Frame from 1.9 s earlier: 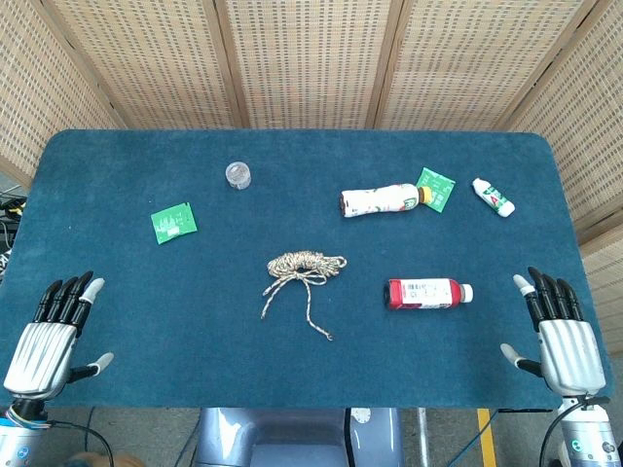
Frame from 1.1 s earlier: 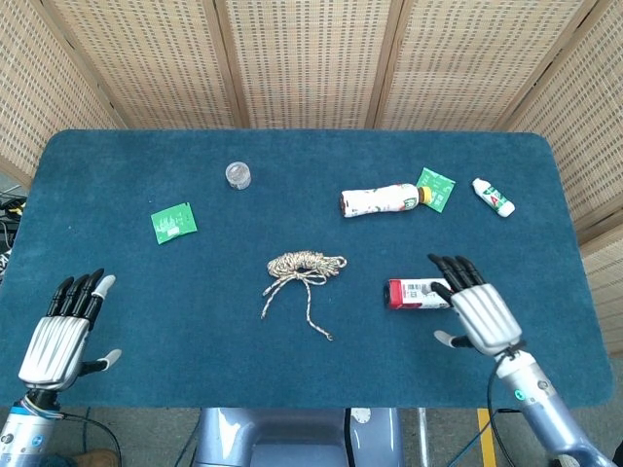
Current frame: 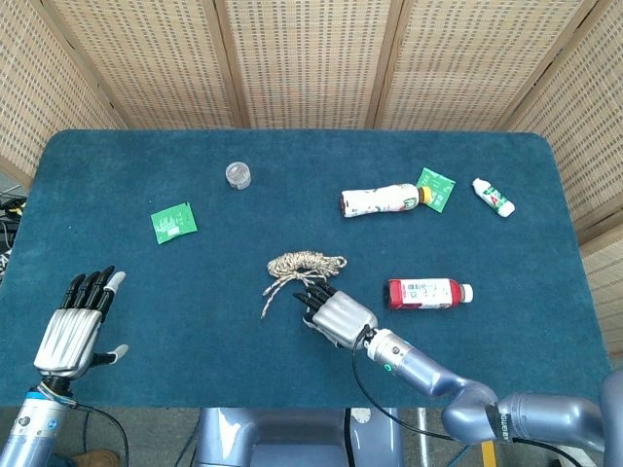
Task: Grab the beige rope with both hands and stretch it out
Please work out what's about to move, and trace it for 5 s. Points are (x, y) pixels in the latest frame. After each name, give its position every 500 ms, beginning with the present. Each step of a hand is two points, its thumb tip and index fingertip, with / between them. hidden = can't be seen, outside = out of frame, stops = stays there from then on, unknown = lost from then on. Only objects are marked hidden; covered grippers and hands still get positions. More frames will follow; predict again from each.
left robot hand: (127, 347)/(124, 273) (128, 349)/(126, 275) (128, 349)/(127, 275) (129, 350)/(128, 276) (129, 350)/(128, 276) (129, 350)/(128, 276) (129, 350)/(128, 276) (132, 347)/(132, 273) (145, 329)/(154, 257) (222, 310)/(246, 280) (253, 306)/(270, 296)
right robot hand: (327, 337)/(311, 325) (316, 340)/(302, 337) (322, 331)/(314, 328) (343, 306)/(337, 303) (349, 315)/(339, 300) (346, 310)/(338, 303) (345, 308)/(338, 304) (345, 308)/(338, 303) (350, 305)/(344, 299) (357, 302)/(351, 296) (357, 302)/(351, 296)

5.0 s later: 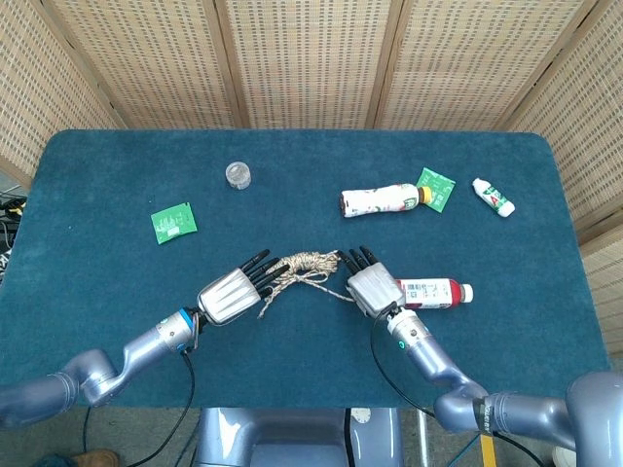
beige rope: (303, 270) (304, 270) (304, 270) (304, 270) (304, 270) (304, 270) (304, 270) (302, 270) (293, 269) (282, 270) (277, 272)
red bottle with white cap: (427, 294) (427, 294) (427, 294) (427, 294) (427, 294) (427, 294) (427, 294) (427, 294) (440, 294) stops
left robot hand: (253, 306)/(270, 296) (266, 308)/(277, 305) (267, 309)/(276, 306) (271, 311)/(277, 311) (274, 311)/(278, 312) (272, 311)/(275, 312) (268, 310)/(272, 311) (225, 284)/(230, 282) (161, 263)/(167, 258) (136, 257)/(141, 251) (127, 266)/(129, 224)
right robot hand: (357, 302)/(351, 296) (359, 302)/(353, 296) (360, 302)/(354, 297) (359, 303)/(353, 297) (359, 303)/(353, 297) (359, 303)/(353, 297) (359, 303)/(353, 297) (372, 289)/(366, 284) (415, 270)/(409, 265) (432, 265)/(426, 259) (441, 266)/(433, 226)

